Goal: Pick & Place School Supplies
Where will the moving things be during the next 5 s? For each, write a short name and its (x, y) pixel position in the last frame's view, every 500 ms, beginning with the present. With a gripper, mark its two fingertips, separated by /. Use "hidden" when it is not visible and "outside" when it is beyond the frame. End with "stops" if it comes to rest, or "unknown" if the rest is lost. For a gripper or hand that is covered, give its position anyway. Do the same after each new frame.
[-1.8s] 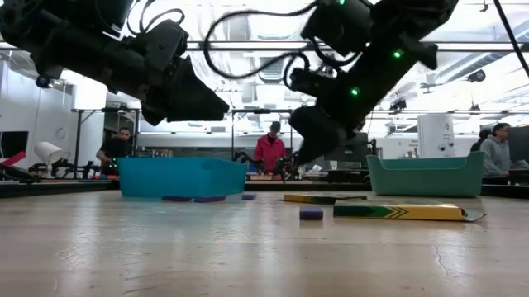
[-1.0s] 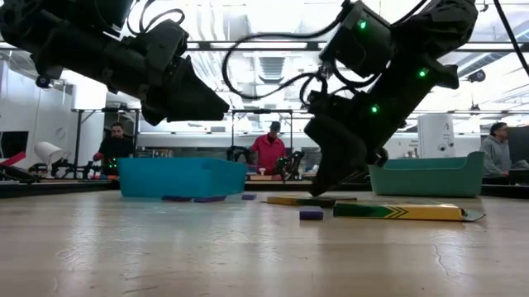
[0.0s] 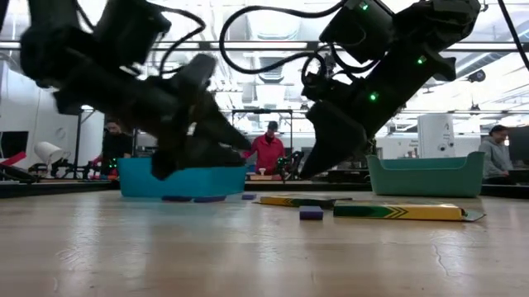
robot's left gripper: (244, 161)/(254, 146) (258, 181)/(275, 167) (265, 178)/(282, 162) (264, 178)/(282, 163) (264, 178)/(281, 163) (268, 173)/(286, 157) (273, 156)/(289, 140) (262, 158)/(278, 144) (237, 164)/(253, 157) (234, 144)/(250, 135) (234, 142)/(250, 134)
robot's right gripper: (303, 176)/(305, 176) (321, 183)/(323, 182) (313, 184)/(315, 183) (303, 184)/(305, 184) (302, 184)/(303, 184) (301, 184)/(303, 185) (306, 189)/(308, 189) (279, 158)/(280, 159) (300, 178)/(302, 179) (300, 172)/(302, 174) (288, 195)/(290, 196)

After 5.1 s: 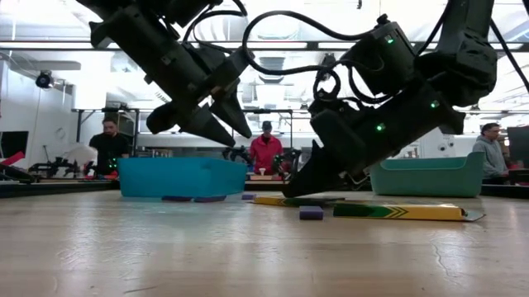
robot's left gripper: (234, 142)/(249, 133) (234, 141)/(249, 132) (233, 141)/(249, 133) (232, 141)/(248, 133) (232, 142)/(248, 133) (223, 158)/(240, 146) (229, 175)/(247, 162) (238, 184)/(256, 170) (238, 184)/(256, 171) (241, 196)/(259, 185) (243, 194)/(262, 182)
robot's right gripper: (286, 195)/(288, 195) (284, 189)/(287, 191) (290, 181)/(293, 181) (305, 195)/(308, 196) (297, 187)/(300, 189) (304, 166)/(306, 167) (306, 172)/(308, 172) (307, 186)/(309, 186) (307, 197)/(309, 196) (310, 199)/(312, 199) (315, 203)/(317, 203)

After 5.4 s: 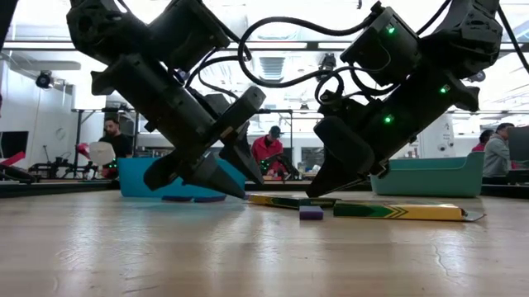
yellow and green crayon box: (293, 202) (296, 202) (296, 201) (297, 200) (300, 200) (303, 200) stops
robot's left gripper: (243, 193)/(262, 182) (244, 193)/(262, 181) (243, 191)/(262, 180) (243, 191)/(262, 180) (244, 197)/(263, 186) (255, 189)/(272, 176) (253, 196)/(271, 184) (260, 193)/(278, 181) (257, 197)/(275, 185) stops
robot's right gripper: (316, 205)/(318, 205) (319, 207)/(321, 207) (319, 206)/(321, 206) (320, 206)/(322, 205) (321, 200)/(323, 200) (325, 200)/(327, 200) (328, 202)/(330, 201) (327, 202)/(330, 201) (326, 201)/(328, 201) stops

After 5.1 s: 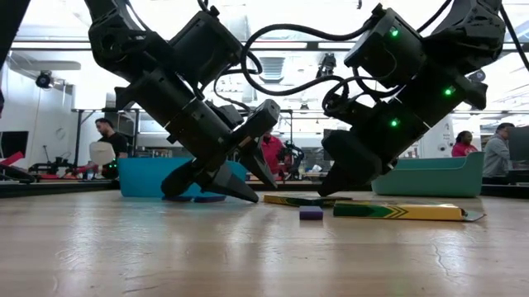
yellow and green crayon box: (306, 200) (304, 200) (305, 200) (306, 200) (309, 198) (312, 193) (314, 193) (316, 192) (320, 190) (326, 178) (332, 167)
purple eraser: (177, 199) (177, 199) (178, 198) (180, 197) (171, 190) (174, 200) stops
purple eraser: (210, 199) (210, 199) (210, 199) (210, 199) (211, 199) (223, 199) stops
robot's left gripper: (256, 198)/(274, 187) (256, 198)/(274, 187) (256, 199)/(274, 187) (256, 198)/(274, 187) (269, 214)/(288, 204) (284, 212)/(303, 201) (286, 212)/(301, 204) (289, 206)/(302, 199) (295, 192)/(304, 186) (307, 181)/(314, 177) (318, 165)/(323, 162)
robot's right gripper: (322, 195)/(324, 194) (316, 184)/(318, 184) (327, 193)/(329, 192) (331, 195)/(333, 194) (331, 196)/(333, 195) (331, 196)/(334, 195) (331, 196)/(334, 196) (332, 183)/(334, 182) (331, 134)/(333, 134) (330, 121)/(333, 121) (335, 126)/(337, 125)

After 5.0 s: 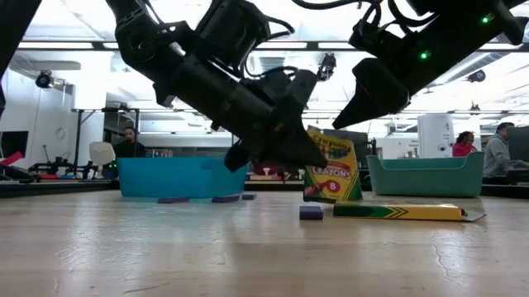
yellow and green crayon box: (332, 167) (322, 149) (318, 148) (257, 90) (211, 84) (191, 128) (196, 148) (200, 153) (203, 158) hidden hidden
robot's left gripper: (318, 165)/(323, 162) (319, 132)/(323, 130) (315, 131)/(318, 129) (256, 77)/(259, 76) (211, 73)/(214, 72) (193, 114)/(197, 114) (197, 138)/(200, 139) (202, 141)/(205, 141) (201, 141)/(205, 140) (195, 137)/(202, 138) (203, 138)/(211, 138)
robot's right gripper: (335, 126)/(337, 125) (331, 88)/(332, 88) (354, 18)/(355, 20) (377, 22)/(376, 24) stops

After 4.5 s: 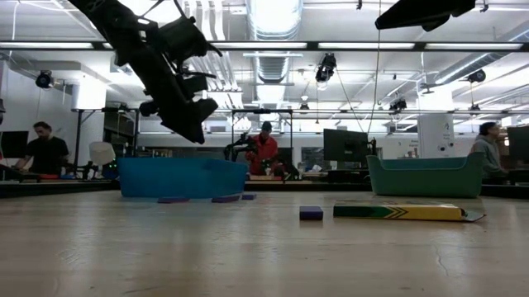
robot's left gripper: (195, 137)/(202, 138) (203, 138)/(211, 138) (246, 103)/(252, 97) (266, 96)/(273, 81) (307, 153)/(317, 136) (311, 160)/(322, 141) (309, 162)/(321, 145) (318, 151)/(330, 133) (341, 184)/(354, 167) (325, 198)/(340, 184) (321, 201)/(337, 187)
robot's right gripper: (378, 25)/(377, 27) (378, 25)/(377, 27) (381, 38)/(380, 40) (397, 102)/(397, 104) (402, 148)/(401, 149) (418, 169)/(416, 170) (431, 177)/(428, 178) (435, 184)/(432, 184) (437, 186)/(433, 186) (436, 187)/(433, 188) (440, 193)/(437, 193)

